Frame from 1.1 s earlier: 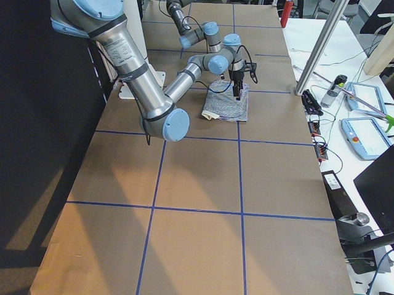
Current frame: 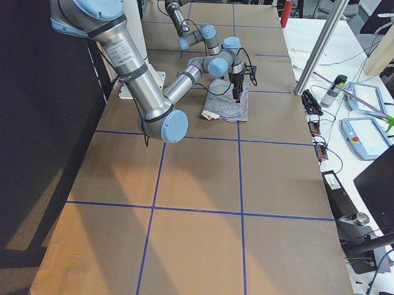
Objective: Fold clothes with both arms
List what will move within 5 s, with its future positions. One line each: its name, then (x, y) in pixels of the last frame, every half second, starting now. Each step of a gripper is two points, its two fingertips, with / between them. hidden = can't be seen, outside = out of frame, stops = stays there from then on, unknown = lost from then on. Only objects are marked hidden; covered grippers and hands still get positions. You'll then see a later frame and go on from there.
robot's left gripper: (224, 72)/(222, 80) (219, 72)/(216, 78) (217, 75)/(215, 82) (219, 74)/(217, 82) (223, 71)/(221, 78) (226, 55)/(223, 61) (231, 23)/(226, 30) (231, 8)/(225, 15) (228, 4)/(224, 10) outside outside
robot's right gripper: (241, 93)/(238, 103) (240, 93)/(238, 103) (240, 94)/(237, 104) (240, 95)/(237, 105) (239, 95)/(237, 105) (233, 92)/(230, 103) (219, 108)/(219, 120) (213, 145)/(215, 160) (211, 166)/(212, 183) (193, 192)/(193, 213) (188, 197)/(187, 218)

